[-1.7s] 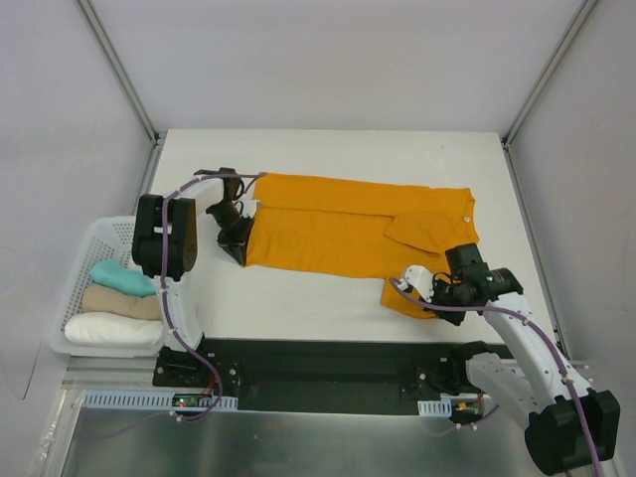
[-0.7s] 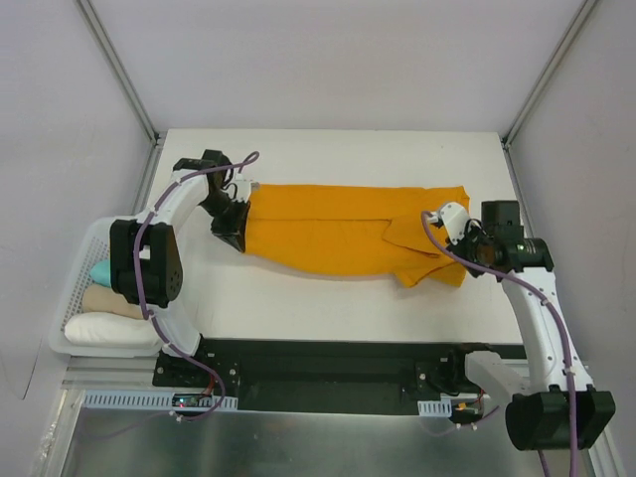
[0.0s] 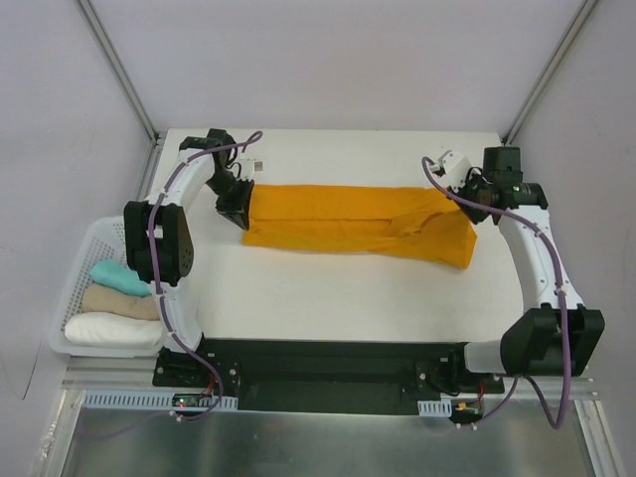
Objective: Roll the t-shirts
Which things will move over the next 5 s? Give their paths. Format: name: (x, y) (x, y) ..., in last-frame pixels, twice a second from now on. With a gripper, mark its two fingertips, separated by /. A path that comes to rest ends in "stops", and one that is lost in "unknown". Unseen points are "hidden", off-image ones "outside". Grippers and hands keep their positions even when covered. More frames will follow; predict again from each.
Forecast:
orange t-shirt: (363, 221) (362, 218) (362, 216) (361, 216) (361, 216) (361, 216) (361, 216) (361, 220) (364, 231) stops
robot's left gripper: (247, 228)/(248, 228) (245, 223)/(246, 223) (245, 217)/(246, 217) (246, 210)/(249, 210) (226, 205)/(245, 209) (238, 222)/(256, 224) (244, 230)/(255, 231) (248, 237)/(249, 237) (229, 252)/(243, 255) (241, 210)/(255, 215) (254, 221)/(262, 226)
robot's right gripper: (468, 209)/(468, 209) (461, 186)/(461, 186) (456, 180)/(456, 180) (453, 180)/(453, 180) (460, 189)/(469, 182) (469, 234)/(479, 229) (464, 251)/(472, 247) (468, 254)/(468, 254) (477, 266)/(482, 264) (463, 209)/(471, 203) (455, 216)/(463, 211)

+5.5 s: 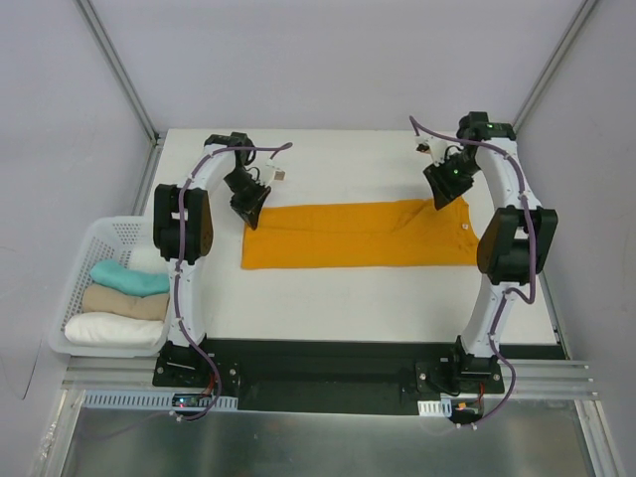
orange t-shirt: (365, 235) (365, 235) (365, 235) (364, 234) (363, 233) (363, 232) (361, 230) (353, 218) (353, 218) (345, 225) (327, 243)
robot's left gripper: (255, 228)/(255, 228) (251, 233)/(256, 235) (250, 235)/(255, 236) (249, 237)/(254, 238) (245, 237)/(254, 241) (250, 224)/(251, 224) (253, 254)/(254, 255) (259, 254)/(266, 263) (260, 259)/(264, 271) (262, 278)/(265, 288) (293, 326)/(296, 337)
robot's right gripper: (437, 208)/(445, 202) (407, 214)/(415, 208) (406, 218)/(411, 215) (400, 206)/(400, 206) (391, 202)/(398, 195) (419, 204)/(421, 202) (427, 203)/(428, 202) (408, 163)/(417, 156) (415, 151)/(430, 142) (420, 187)/(420, 187) (386, 166)/(386, 166)

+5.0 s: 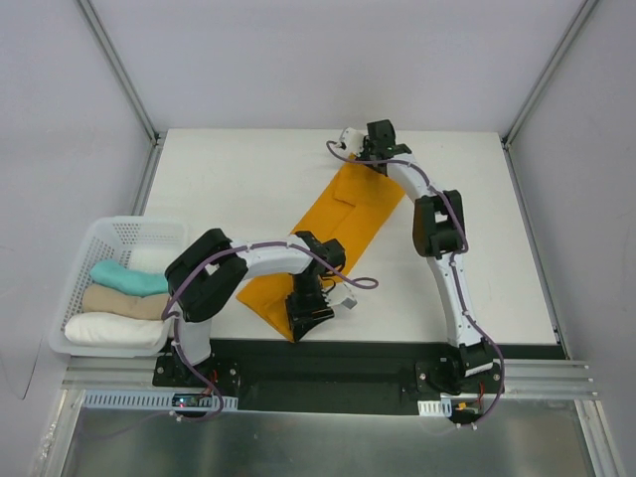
orange t-shirt: (325, 244) (323, 240) (323, 240) (334, 237) (345, 236) stops
robot's left gripper: (294, 328)/(297, 339) (315, 297)/(317, 300) (303, 307)/(303, 308) (341, 303)/(341, 304) (366, 305)/(368, 307) (346, 227)/(364, 244) (281, 234)/(302, 235) (288, 318)/(306, 315) (297, 320)/(310, 316) (305, 324)/(312, 321) (303, 314)/(312, 312)
robot's right gripper: (379, 160)/(379, 160) (394, 145)/(395, 145) (392, 189)/(392, 189) (382, 162)/(382, 162) (376, 150)/(376, 150) (392, 119)/(417, 100) (400, 202)/(432, 186) (380, 322)/(398, 325) (375, 320)/(385, 324) (375, 326)/(381, 329) (379, 324)/(390, 327)

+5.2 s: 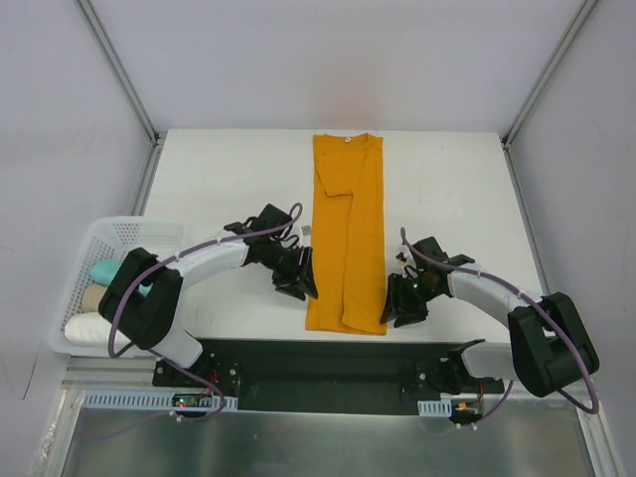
robot's left gripper: (306, 298)/(318, 296) (326, 308)/(340, 308) (342, 315)/(353, 317) (352, 319)/(354, 319) (340, 324)/(342, 323) (331, 321)/(344, 317) (343, 307)/(344, 308) (346, 324)/(347, 325) (373, 245)/(386, 273) (283, 156)/(308, 143) (273, 131)/(279, 98)
robot's right gripper: (381, 321)/(394, 324) (386, 317)/(398, 320) (385, 315)/(397, 318) (385, 314)/(397, 317) (384, 314)/(395, 317) (387, 311)/(399, 314) (389, 229)/(405, 227) (409, 168)/(426, 161) (441, 160)/(462, 142) (433, 196)/(454, 182) (414, 206)/(434, 193)

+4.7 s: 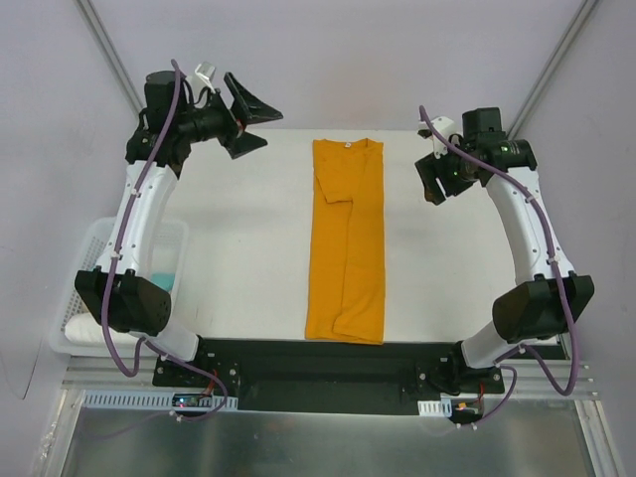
orange t-shirt: (347, 242) (347, 242) (347, 242) (347, 242) (347, 242) (347, 242) (347, 240) (348, 236) (348, 227) stops
robot's left gripper: (269, 139)/(283, 112) (273, 131)/(278, 98) (286, 246)/(306, 231) (292, 304)/(308, 301) (292, 329)/(309, 324) (305, 331)/(313, 328) (309, 324)/(310, 324) (312, 313)/(313, 313) (315, 292)/(316, 291) (309, 284)/(311, 283) (302, 259)/(312, 262)
robot's right gripper: (427, 198)/(448, 184) (413, 211)/(433, 198) (398, 268)/(419, 264) (391, 328)/(406, 333) (378, 327)/(390, 331) (376, 334)/(384, 337) (376, 332)/(377, 332) (380, 316)/(381, 316) (381, 301)/(381, 301) (378, 291)/(379, 291) (380, 259)/(389, 257)

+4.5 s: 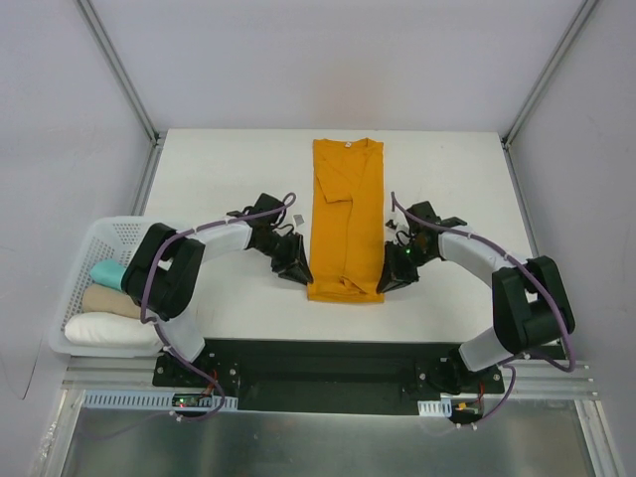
robot's left gripper: (308, 281)/(313, 279) (305, 265)/(310, 269) (309, 288)/(313, 298) (330, 288)/(327, 309) (327, 293)/(327, 295) (333, 288)/(333, 289) (333, 283)/(333, 283) (311, 275)/(314, 294) (323, 274)/(323, 300) (321, 270)/(322, 297) (330, 282)/(328, 299)
robot's right gripper: (377, 290)/(379, 290) (379, 261)/(386, 259) (369, 285)/(370, 284) (381, 262)/(385, 261) (385, 274)/(399, 254) (374, 306)/(377, 279) (368, 303)/(369, 278) (368, 284)/(368, 282) stops

